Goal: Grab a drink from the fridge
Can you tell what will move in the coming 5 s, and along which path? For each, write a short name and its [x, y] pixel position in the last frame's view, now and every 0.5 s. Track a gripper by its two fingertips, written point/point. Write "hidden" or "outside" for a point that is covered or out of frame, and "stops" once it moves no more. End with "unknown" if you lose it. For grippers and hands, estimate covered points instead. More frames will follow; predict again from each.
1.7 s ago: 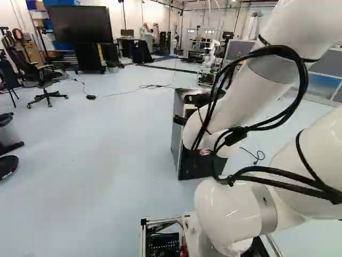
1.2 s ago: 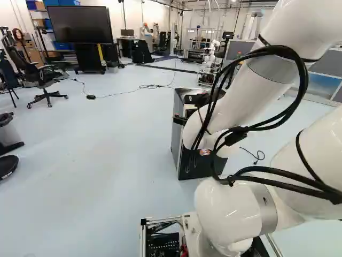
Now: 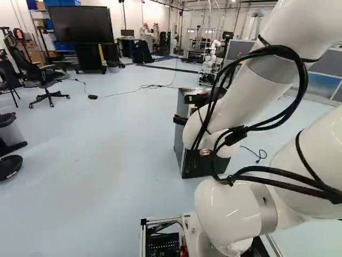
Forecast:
robot's right gripper: [177, 115]/[200, 114] [177, 115]/[200, 114] [176, 115]/[199, 114] [172, 116]/[196, 115] [168, 117]/[190, 116] [165, 116]/[187, 117] [167, 116]/[188, 118] [171, 116]/[193, 119] [178, 116]/[199, 119] [182, 117]/[203, 121] [181, 117]/[201, 122]

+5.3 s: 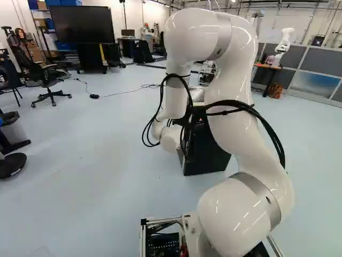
robot's right gripper: [181, 115]/[200, 120] [181, 113]/[200, 118] [183, 113]/[202, 118] [185, 111]/[204, 117] [188, 108]/[207, 115] [191, 108]/[209, 115] [193, 108]/[212, 115] [194, 109]/[213, 116] [195, 110]/[214, 117] [195, 112]/[215, 119] [189, 113]/[209, 119]

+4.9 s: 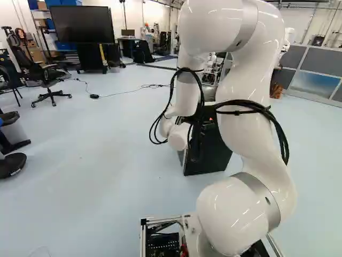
black mini fridge door: [213, 138] [213, 138] [213, 138] [213, 138] [213, 138] [213, 138] [215, 142] [217, 146] [221, 150] [227, 153] [232, 155]
robot's right gripper: [190, 113]/[210, 119] [184, 113]/[204, 119] [182, 111]/[202, 117] [184, 108]/[202, 116] [188, 108]/[205, 117] [192, 109]/[208, 118] [195, 109]/[211, 119] [202, 112]/[218, 123] [211, 117]/[228, 128] [221, 122]/[239, 135] [231, 127]/[251, 142]

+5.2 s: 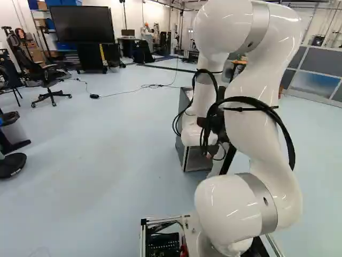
black mini fridge door: [234, 155] [242, 156] [250, 157] [256, 156] [261, 155] [265, 155] [267, 154] [269, 153] stops
robot's right gripper: [234, 128]/[254, 144] [245, 133]/[266, 150] [259, 140]/[280, 160] [273, 144]/[293, 166] [283, 144]/[300, 166] [287, 140]/[301, 162] [291, 136]/[301, 157] [293, 132]/[302, 152] [292, 129]/[304, 150] [287, 127]/[305, 146] [280, 124]/[302, 141]

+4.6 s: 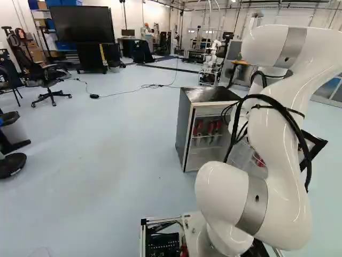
robot's right gripper: [286, 126]/[305, 145] [278, 123]/[301, 140] [265, 121]/[290, 135] [249, 119]/[275, 129] [233, 117]/[257, 124] [219, 119]/[241, 124] [208, 123]/[228, 125] [206, 126]/[225, 128] [204, 128]/[222, 130] [203, 130]/[220, 131] [203, 131]/[219, 133]

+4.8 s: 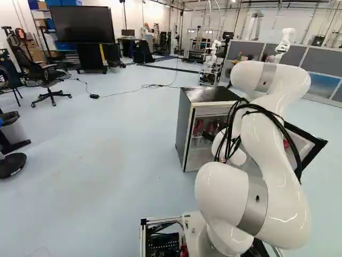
robot's right gripper: [203, 131]/[220, 132] [201, 132]/[217, 133] [200, 132]/[215, 133] [200, 131]/[215, 131] [202, 128]/[217, 129] [203, 127]/[217, 127] [203, 127]/[218, 127] [204, 127]/[218, 127] [203, 125]/[217, 125] [205, 124]/[215, 124] [207, 124]/[212, 123]

